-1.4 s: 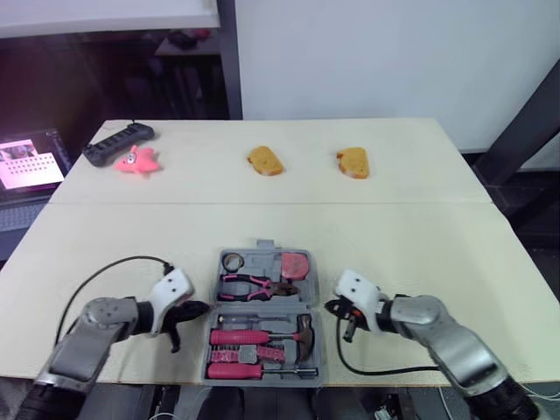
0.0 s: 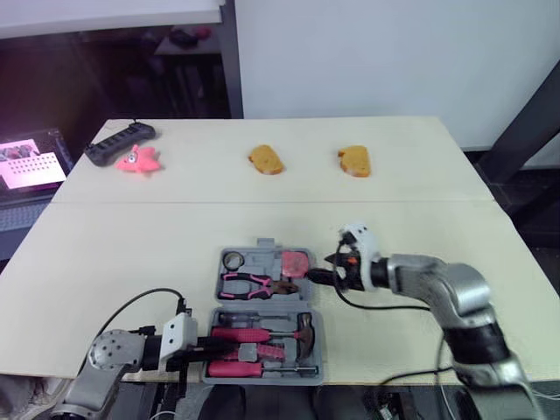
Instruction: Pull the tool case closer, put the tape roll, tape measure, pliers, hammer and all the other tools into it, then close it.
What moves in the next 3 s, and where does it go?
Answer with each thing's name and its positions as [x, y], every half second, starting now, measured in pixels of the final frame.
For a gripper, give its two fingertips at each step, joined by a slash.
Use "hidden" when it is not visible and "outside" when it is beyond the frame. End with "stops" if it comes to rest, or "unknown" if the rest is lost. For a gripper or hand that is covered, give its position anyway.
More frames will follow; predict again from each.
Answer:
gray plastic tool case: [263, 316] [263, 316] [261, 314] [260, 315] [261, 329] [261, 344] [262, 346]
left gripper: [240, 344]/[237, 348] [238, 342]/[235, 347] [236, 344]/[234, 348] [230, 342]/[227, 345] [198, 330]/[196, 333] [166, 318]/[164, 322] [164, 306]/[161, 310]
right gripper: [324, 259]/[305, 275] [303, 263]/[293, 260] [293, 254]/[289, 251] [303, 253]/[298, 258] [325, 259]/[320, 283] [347, 266]/[342, 309] [359, 277]/[354, 325]

